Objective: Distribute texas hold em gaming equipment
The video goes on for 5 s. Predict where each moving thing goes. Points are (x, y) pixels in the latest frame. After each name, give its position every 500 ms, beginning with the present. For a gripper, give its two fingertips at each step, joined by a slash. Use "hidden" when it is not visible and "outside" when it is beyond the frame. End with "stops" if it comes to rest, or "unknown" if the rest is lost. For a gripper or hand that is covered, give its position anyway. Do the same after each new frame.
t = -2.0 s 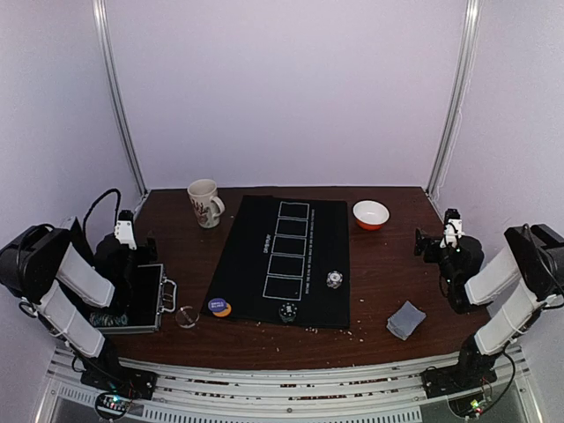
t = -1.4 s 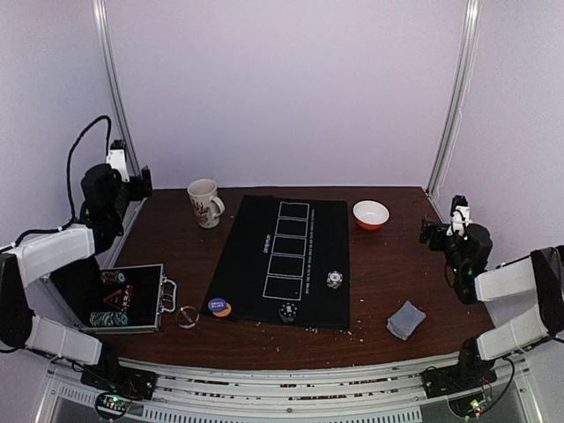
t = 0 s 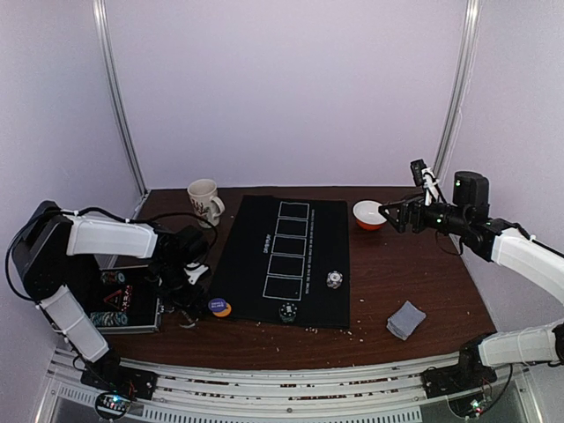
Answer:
clear round dealer button: (187, 317) (195, 326) (195, 326) (193, 323) (191, 314) (215, 279) (240, 245) (247, 237) stops
left gripper: (184, 319)/(196, 315) (192, 331)/(205, 328) (192, 331)/(205, 328) (189, 328)/(202, 325) (187, 318)/(200, 315) (210, 283)/(223, 280) (234, 249)/(246, 246) (234, 248)/(251, 246) (217, 292)/(231, 287) (211, 309)/(225, 302) (209, 312)/(226, 304)
right gripper: (379, 211)/(380, 206) (379, 211)/(380, 206) (379, 210)/(380, 206) (378, 208)/(379, 205) (377, 206)/(378, 202) (379, 204)/(380, 199) (382, 202)/(383, 196) (372, 207)/(373, 202) (349, 220)/(348, 214) (321, 232)/(322, 224) (292, 244)/(294, 234)

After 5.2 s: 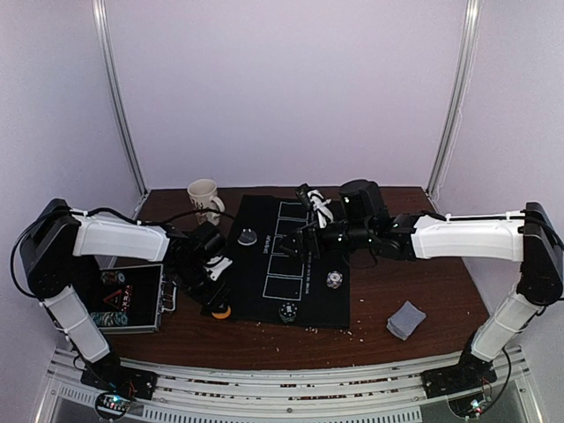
left gripper: (209, 313)/(227, 305) (210, 311)/(225, 302) (211, 308)/(224, 299) (212, 308)/(224, 298) (215, 315)/(227, 307) (218, 311)/(230, 302) (217, 309)/(228, 302) (217, 302)/(226, 296) (223, 279)/(231, 273) (230, 267)/(236, 262) (231, 267)/(240, 260)
right gripper: (281, 248)/(284, 238) (276, 248)/(278, 239) (270, 249)/(272, 240) (249, 259)/(251, 250) (234, 275)/(235, 264) (235, 275)/(235, 265) (235, 277)/(236, 266) (235, 274)/(236, 264) (236, 260)/(236, 250) (233, 262)/(234, 253) (238, 259)/(239, 253)

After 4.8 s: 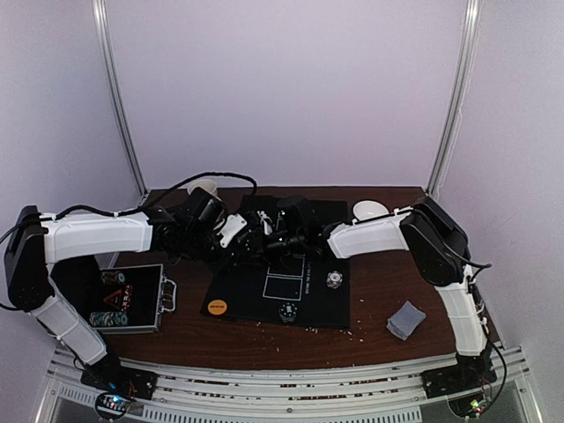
purple small blind button: hidden hidden (313, 206) (328, 205) (332, 220) (335, 222) (335, 224) (335, 224) (335, 224) (335, 224) hidden
left gripper: (233, 265)/(239, 260) (228, 270)/(242, 259) (221, 269)/(237, 253) (217, 273)/(233, 256) (216, 274)/(232, 257) (214, 278)/(230, 261) (209, 312)/(226, 293) (213, 314)/(229, 297) (214, 315)/(229, 298) (211, 315)/(223, 304) (215, 304)/(222, 295)
right gripper: (234, 262)/(235, 254) (242, 256)/(243, 252) (314, 204)/(316, 201) (328, 203)/(331, 200) (332, 217)/(335, 215) (332, 217)/(338, 215) (329, 191)/(336, 190) (331, 205)/(338, 204) (331, 210)/(338, 209) (331, 200)/(339, 198) (284, 234)/(286, 225)

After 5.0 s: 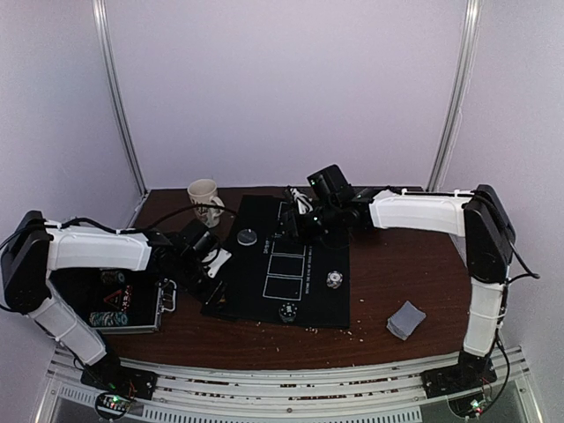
orange big blind button: (220, 300) (223, 286) (224, 284) hidden (305, 259) (320, 282) (337, 308) stops
left gripper: (215, 303)/(222, 294) (217, 290)/(223, 282) (216, 290)/(223, 281) (217, 290)/(228, 276) (219, 283)/(235, 269) (220, 283)/(236, 270) (221, 285)/(236, 273) stops
right gripper: (279, 237)/(281, 228) (228, 285)/(229, 275) (224, 284)/(225, 278) (230, 279)/(231, 275) (290, 260)/(291, 257) (323, 278)/(323, 274) (340, 303)/(340, 299) (331, 292)/(340, 287) (323, 281)/(340, 276) (323, 284)/(341, 280) (326, 286)/(340, 282)

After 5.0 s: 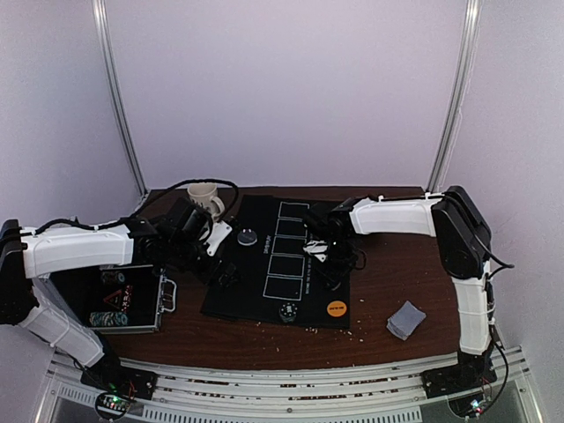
stack of white patterned poker chips: (333, 280) (335, 275) (337, 268) (337, 266) (339, 265) (339, 265) (338, 264) (338, 264) (338, 264) (337, 256) (337, 246)
right gripper: (326, 286)/(340, 282) (329, 281)/(342, 276) (331, 271)/(345, 267) (331, 266)/(345, 262) (333, 268)/(348, 264) (333, 269)/(347, 264) (332, 269)/(346, 264) (332, 269)/(346, 265) (332, 270)/(346, 265) (332, 261)/(345, 257) (332, 250)/(345, 246)

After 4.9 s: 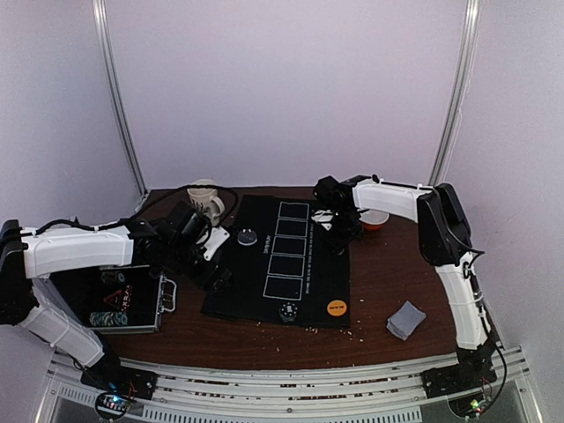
stack of white patterned poker chips: (337, 248) (337, 238) (337, 237) stops
right gripper: (332, 252)/(345, 249) (332, 241)/(345, 237) (332, 240)/(345, 236) (332, 240)/(346, 236) (332, 240)/(348, 235) (331, 231)/(348, 228) (309, 210)/(319, 207) (313, 222)/(323, 219) (318, 231)/(329, 228) (320, 226)/(330, 224) (306, 230)/(317, 232)

